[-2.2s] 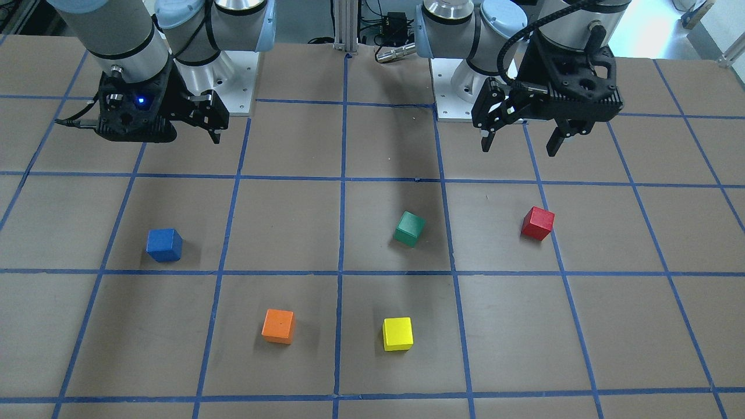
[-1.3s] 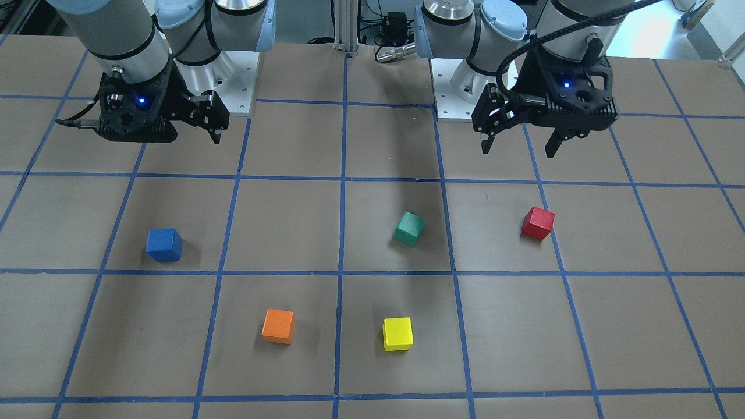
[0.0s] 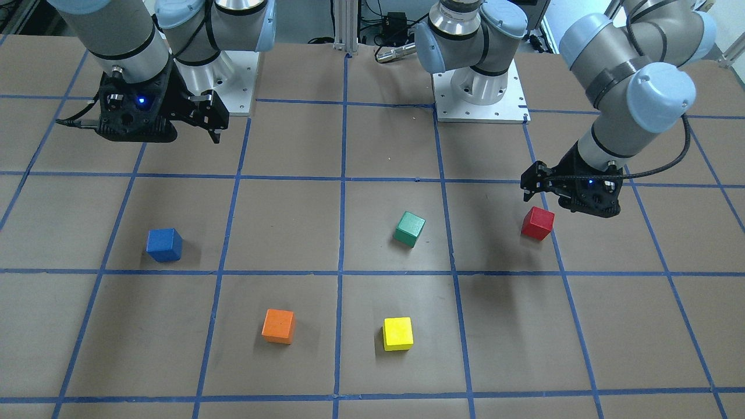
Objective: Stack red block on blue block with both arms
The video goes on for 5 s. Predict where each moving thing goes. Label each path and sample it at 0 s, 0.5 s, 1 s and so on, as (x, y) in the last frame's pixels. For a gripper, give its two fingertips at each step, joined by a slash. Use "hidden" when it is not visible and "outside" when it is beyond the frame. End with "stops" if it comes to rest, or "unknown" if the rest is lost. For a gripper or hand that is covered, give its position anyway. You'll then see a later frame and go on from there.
red block: (537, 223) (537, 223) (537, 223) (537, 223) (516, 223) (458, 221) (399, 220) (360, 220) (337, 224) (325, 227) (324, 229)
robot's left gripper: (569, 208)/(526, 198) (569, 220)/(529, 209) (556, 222)/(518, 211) (551, 231)/(520, 222) (546, 230)/(523, 224) (500, 226)/(474, 222) (417, 225)/(391, 223) (362, 223)/(337, 222) (343, 227)/(319, 227) (336, 227)/(307, 227) (378, 230)/(333, 229)

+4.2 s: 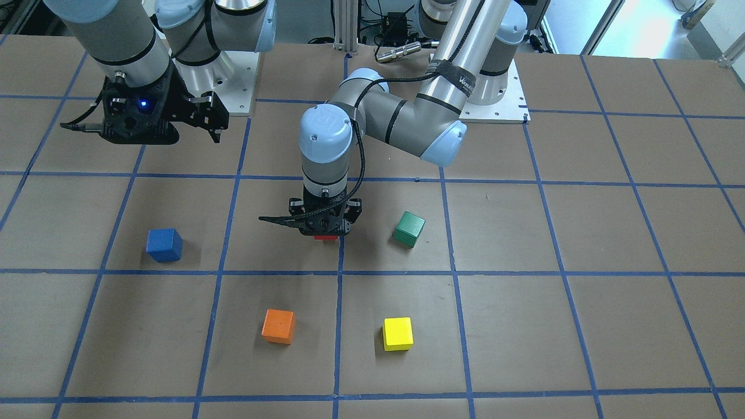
red block: (326, 226) (324, 228) (323, 230) (322, 230) (322, 230) (322, 230) (322, 230) (322, 230) (322, 230) (319, 228) (260, 234)
robot's left gripper: (337, 228)/(314, 228) (350, 228)/(309, 227) (416, 222)/(369, 219) (511, 166)/(455, 159) (531, 154)/(473, 148) (541, 155)/(482, 153) stops
robot's right gripper: (216, 139)/(163, 139) (216, 145)/(162, 146) (221, 154)/(168, 155) (267, 186)/(216, 193) (316, 212)/(271, 224) (332, 221)/(291, 234) (338, 217)/(299, 231) (340, 222)/(302, 236) (334, 230)/(311, 239) (331, 231)/(307, 239) (276, 238)/(247, 243)

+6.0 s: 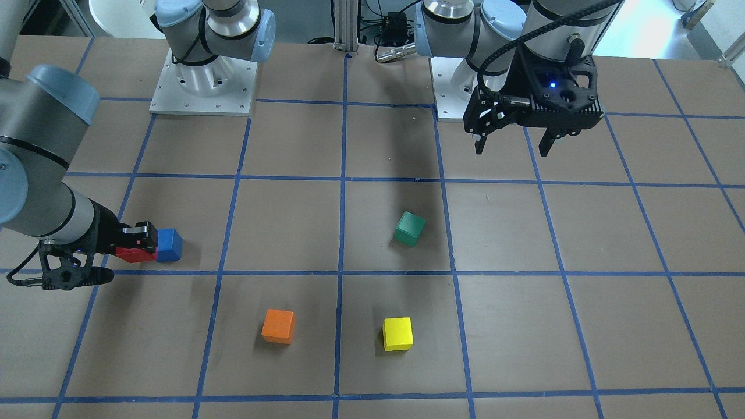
red block: (136, 247) (141, 242) (146, 238) (151, 234) stops
robot's right gripper: (153, 247)/(124, 251) (157, 238)/(129, 242) (163, 237)/(135, 241) (166, 237)/(138, 239) (170, 234)/(143, 236) (170, 234)/(143, 237) (170, 235)/(143, 237) (176, 232)/(132, 236) (158, 229)/(109, 231) (162, 204)/(106, 202) (209, 183)/(152, 182)

